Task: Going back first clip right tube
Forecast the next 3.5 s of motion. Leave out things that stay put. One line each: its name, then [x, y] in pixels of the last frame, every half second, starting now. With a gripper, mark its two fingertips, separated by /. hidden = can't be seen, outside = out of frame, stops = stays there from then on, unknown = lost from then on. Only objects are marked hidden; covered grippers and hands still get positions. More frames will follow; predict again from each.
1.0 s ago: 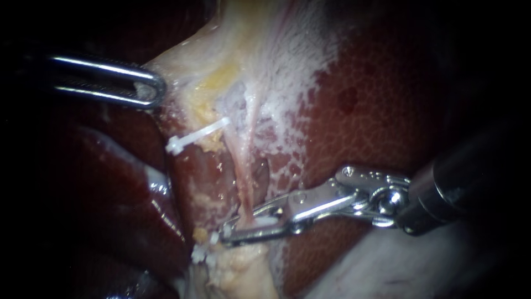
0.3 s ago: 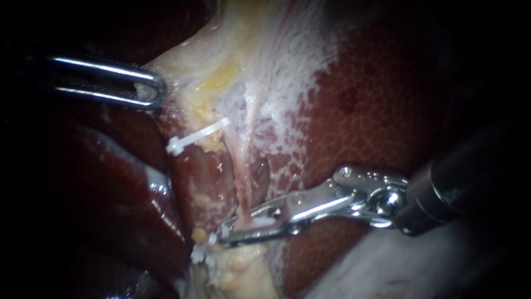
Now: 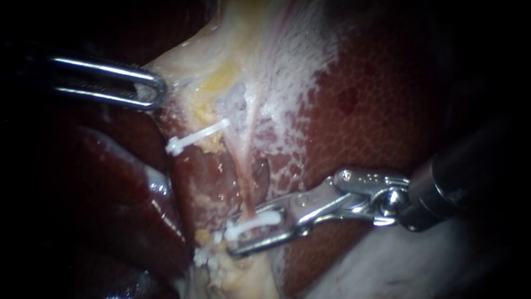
pale gallbladder tissue: [226, 69] [226, 69] [227, 71] [229, 72] [231, 73] [233, 75] [245, 76] [247, 76]
white surgical clip: [253, 223] [250, 221] [251, 223] [253, 222] [256, 221] [259, 221] [265, 219] [265, 219]
white surgical clip: [197, 136] [197, 136] [197, 139] [202, 142] [206, 145] [210, 148] [245, 154] [251, 155]
left gripper: [163, 96]/[165, 91] [163, 96]/[165, 91] [165, 99]/[167, 93] [169, 104]/[170, 98] [172, 109]/[174, 104] [176, 115]/[178, 109] [217, 128]/[218, 123] [222, 127]/[224, 122]
right gripper: [229, 223]/[230, 253] [230, 205]/[235, 257] [245, 191]/[252, 245] [270, 175]/[278, 231] [296, 159]/[303, 217] [321, 144]/[329, 203] stops

